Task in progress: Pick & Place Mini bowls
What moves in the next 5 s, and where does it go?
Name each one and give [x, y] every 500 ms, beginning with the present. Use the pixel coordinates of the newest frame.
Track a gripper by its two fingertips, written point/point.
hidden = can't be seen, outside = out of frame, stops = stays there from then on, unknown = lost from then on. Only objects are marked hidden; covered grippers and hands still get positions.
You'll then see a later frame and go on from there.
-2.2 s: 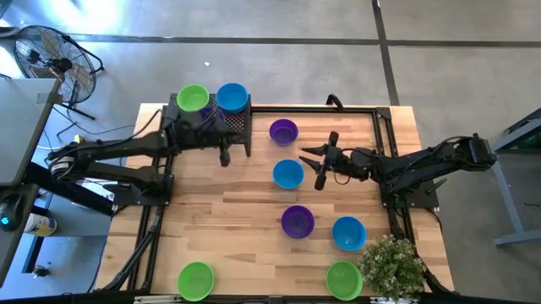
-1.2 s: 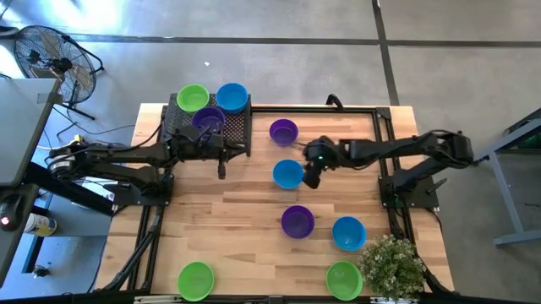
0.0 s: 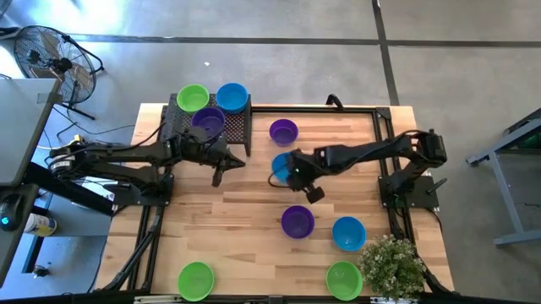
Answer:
blue mini bowl: [287, 167] [275, 170] [263, 173] [260, 173] [257, 166] [247, 137] [238, 109] [230, 87] [231, 94] stops
robot's left gripper: [246, 164]/[246, 165] [249, 167]/[249, 173] [252, 173]/[250, 182] [251, 177]/[249, 184] [248, 179]/[248, 179] [243, 156]/[243, 156] [233, 112]/[233, 112] [233, 100]/[233, 100] [234, 104]/[235, 104] [232, 105]/[232, 108] [229, 103]/[230, 108]
robot's right gripper: [293, 182]/[293, 182] [277, 183]/[277, 183] [271, 186]/[271, 186] [269, 187]/[269, 187] [274, 180]/[271, 174] [295, 177]/[294, 174] stops

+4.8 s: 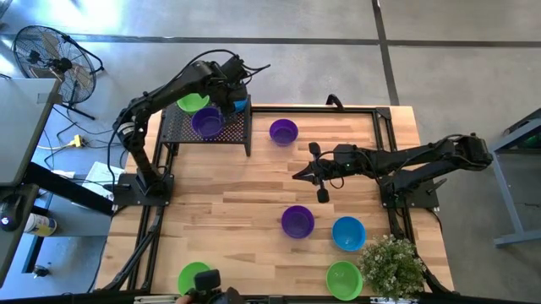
green mini bowl: [344, 280] [344, 280] [344, 280] [344, 280] [344, 280] [344, 280] [344, 280] [344, 280] [344, 280] [337, 281] [325, 270]
robot's left gripper: [231, 104]/[232, 110] [227, 100]/[229, 105] [263, 121]/[263, 121] [282, 148]/[282, 148] [274, 155]/[274, 155] [273, 160]/[273, 160] [275, 169]/[275, 169] stops
robot's right gripper: [293, 177]/[293, 177] [293, 176]/[293, 176] [300, 172]/[300, 172] [301, 168]/[301, 168] [301, 170]/[301, 170] [313, 188]/[313, 188] [325, 238]/[325, 236] [334, 268]/[332, 258] [334, 269]/[332, 262] [331, 264]/[330, 264] [323, 257]/[323, 257]

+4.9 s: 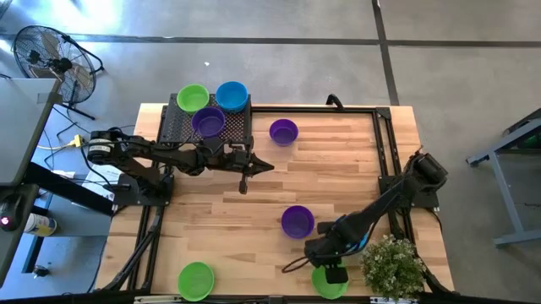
green mini bowl: [330, 280] [305, 229] [298, 171] [290, 163] [281, 174] stops
robot's left gripper: [275, 168]/[275, 168] [275, 168]/[275, 168] [275, 168]/[275, 168] [275, 168]/[275, 168] [275, 168]/[275, 168] [275, 171]/[275, 171] [277, 181]/[277, 181] [275, 186]/[275, 190] [281, 188]/[280, 195] stops
robot's right gripper: [326, 262]/[326, 262] [308, 213]/[308, 213] [306, 158]/[306, 158] [300, 158]/[300, 157] [291, 166]/[292, 165] [292, 164]/[292, 164] [308, 166]/[308, 165] stops

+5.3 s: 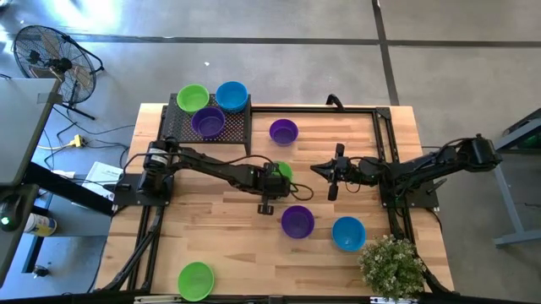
green mini bowl: [278, 176] [280, 171] [280, 152] [254, 98] [199, 87] [187, 88] [188, 92] [190, 95] stops
robot's left gripper: [278, 190]/[278, 190] [280, 187]/[280, 188] [286, 174]/[286, 174] [260, 111]/[260, 111] [211, 91]/[211, 91] [200, 95]/[200, 95] [203, 100]/[203, 100] [199, 101]/[202, 103] [197, 104]/[202, 109] [199, 107]/[200, 107] [228, 107]/[228, 107]

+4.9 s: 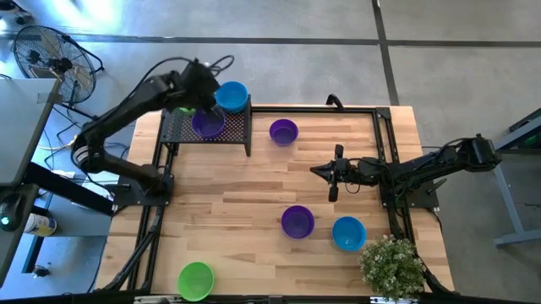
robot's left gripper: [216, 100]/[216, 100] [256, 143]/[256, 143] [273, 169]/[273, 169] [284, 142]/[284, 142] [285, 145]/[286, 150] [286, 140]/[287, 145] [283, 140]/[284, 145] [282, 141]/[282, 144] [287, 142]/[287, 142] [282, 136]/[282, 136] [255, 132]/[255, 132]

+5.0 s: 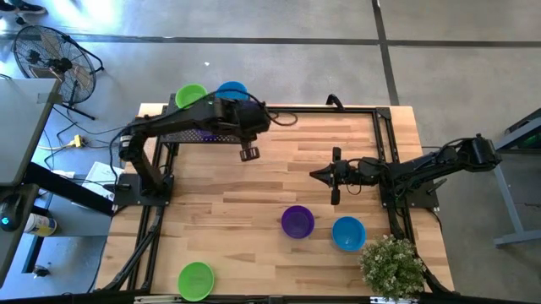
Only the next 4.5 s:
robot's left gripper: [255, 132]/[255, 132] [228, 128]/[228, 128] [212, 126]/[212, 126] [213, 127]/[213, 127] [215, 128]/[216, 130] [211, 126]/[213, 131] [212, 137]/[212, 137] [232, 174]/[232, 174] [225, 213]/[225, 214] [208, 240]/[207, 247]

